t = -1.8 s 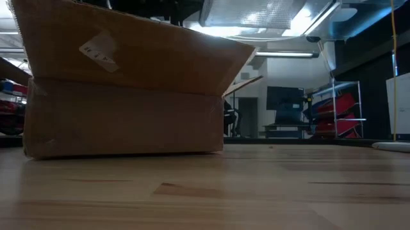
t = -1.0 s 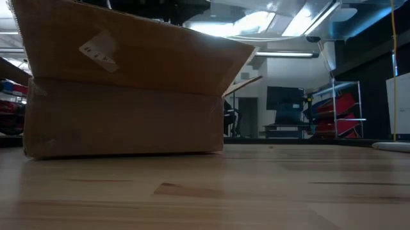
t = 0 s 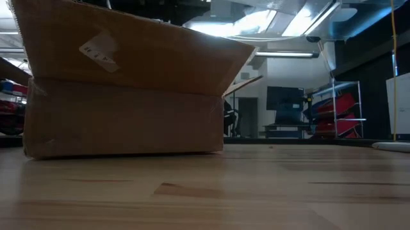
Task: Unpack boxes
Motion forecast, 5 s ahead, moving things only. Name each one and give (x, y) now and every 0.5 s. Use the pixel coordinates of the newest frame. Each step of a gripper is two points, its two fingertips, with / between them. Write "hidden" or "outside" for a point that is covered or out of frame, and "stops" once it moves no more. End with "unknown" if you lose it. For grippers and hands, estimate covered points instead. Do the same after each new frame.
translucent mesh pouch with black zipper: (265, 3) (256, 33) (247, 64) (244, 81) (249, 78) (254, 75) (259, 74) (259, 74) (259, 73) (258, 70) (256, 68)
left gripper: (179, 42)/(170, 40) (181, 42)/(171, 40) (182, 43)/(171, 41) (186, 46)/(173, 45) (195, 52)/(179, 55) (204, 58)/(185, 64) (205, 61)/(191, 67) (203, 62)/(193, 67) (202, 62)/(192, 66) (199, 61)/(189, 66) (197, 61)/(184, 66)

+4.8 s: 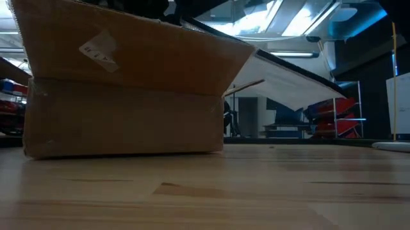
brown cardboard box: (126, 87) (126, 87) (126, 87) (125, 86) (119, 83) (118, 82) stops
translucent mesh pouch with black zipper: (256, 66) (256, 70) (255, 74) (257, 73) (265, 69) (257, 59) (249, 49) (240, 44) (239, 39) (247, 37) (252, 41)
left gripper: (196, 61)/(185, 66) (198, 61)/(183, 66) (201, 60)/(181, 66) (200, 60)/(180, 66) (195, 60)/(177, 66) (187, 57)/(168, 63) (178, 53)/(158, 59) (167, 58)/(147, 62) (160, 61)/(141, 64) outside outside
right gripper: (178, 22)/(176, 14) (202, 31)/(193, 19) (225, 40)/(210, 23) (219, 49)/(197, 32) (210, 50)/(193, 37) (206, 38)/(194, 25) (202, 26)/(195, 13) outside outside outside outside

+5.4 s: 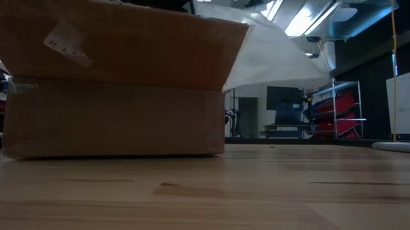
translucent mesh pouch with black zipper: (258, 49) (259, 49) (261, 47) (264, 44) (265, 41) (257, 39) (251, 31) (248, 28) (244, 27) (240, 28) (241, 25)

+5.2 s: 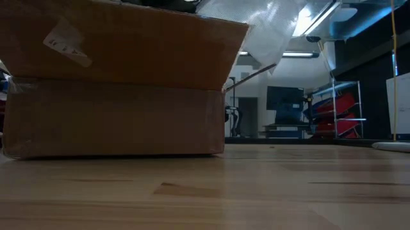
translucent mesh pouch with black zipper: (242, 23) (242, 25) (242, 26) (242, 28) (245, 27) (245, 27) (245, 27) (267, 33) (288, 37) (301, 40) (255, 22)

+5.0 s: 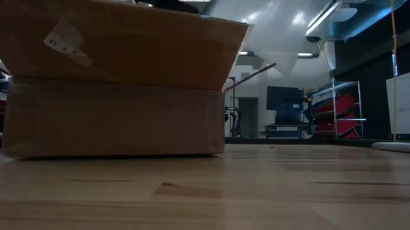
translucent mesh pouch with black zipper: (255, 22) (245, 27) (238, 31) (240, 31) stops

